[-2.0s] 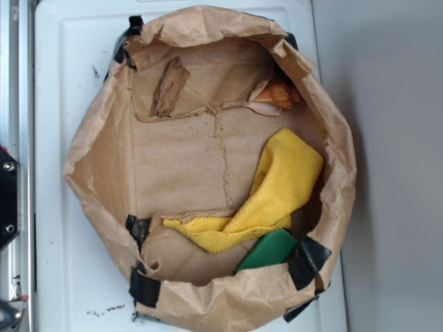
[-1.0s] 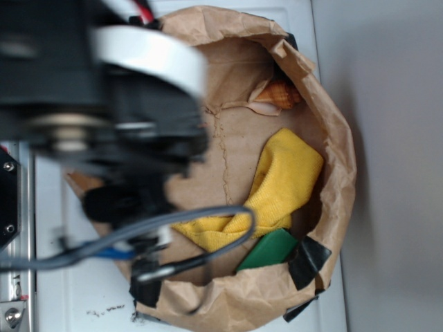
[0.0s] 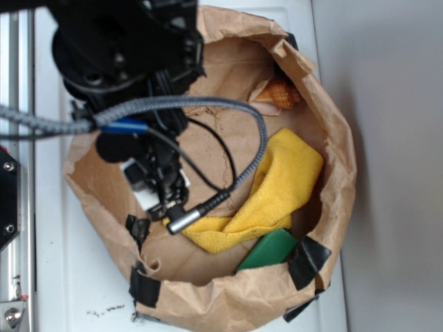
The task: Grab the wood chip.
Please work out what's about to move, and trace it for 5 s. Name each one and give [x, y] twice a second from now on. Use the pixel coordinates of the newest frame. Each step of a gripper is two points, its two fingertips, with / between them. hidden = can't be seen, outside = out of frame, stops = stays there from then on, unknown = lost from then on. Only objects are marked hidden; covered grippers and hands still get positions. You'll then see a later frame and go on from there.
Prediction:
black robot gripper: [140, 144]/[173, 194] [159, 122]/[197, 164] [179, 100]/[222, 134] [180, 74]/[225, 105] [179, 64]/[222, 95] [173, 72]/[212, 106] [158, 72]/[203, 104] [162, 72]/[206, 104] [164, 73]/[205, 107] [165, 75]/[202, 110] [166, 77]/[196, 108]

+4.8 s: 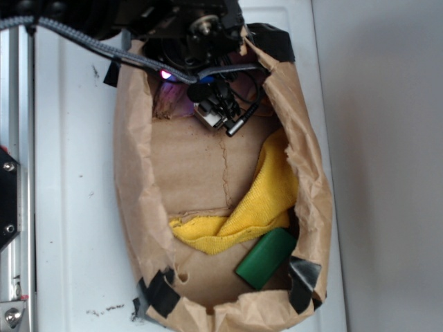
brown wood chip: [171, 90] [172, 91] [175, 92] hidden [170, 94] [174, 94] [180, 94] [178, 100] [173, 109] [164, 110] [185, 140]
orange conch shell: [269, 98] [266, 99] [266, 99] [266, 99] [266, 99] [266, 99] [268, 99] [271, 101] [273, 102] [274, 108] [274, 109]
black robot gripper: [165, 76]/[201, 113] [167, 80]/[189, 101] [173, 82]/[184, 93] [153, 88]/[173, 113] [141, 91]/[170, 125] [160, 83]/[192, 117] [182, 74]/[213, 108] [190, 79]/[213, 106] [197, 90]/[208, 104] [182, 86]/[192, 99] [185, 89]/[198, 105]

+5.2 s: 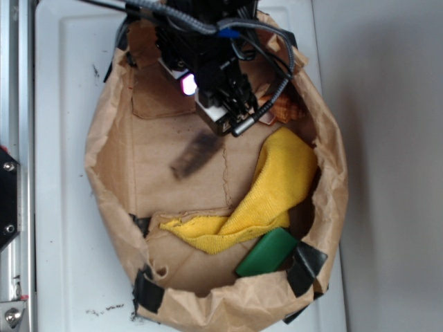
brown wood chip: [197, 154] [198, 150] [201, 154] [203, 155] [203, 155] [203, 155] [203, 155] [203, 155] [203, 155] [194, 152] [176, 147]
black robot gripper: [188, 90]/[201, 107] [166, 84]/[196, 125] [158, 86]/[188, 126] [146, 105]/[175, 143] [135, 115]/[165, 156] [141, 115]/[172, 156] [171, 111]/[206, 150] [187, 126]/[222, 164] [188, 135]/[222, 170] [186, 141]/[206, 161] [170, 136]/[187, 154]

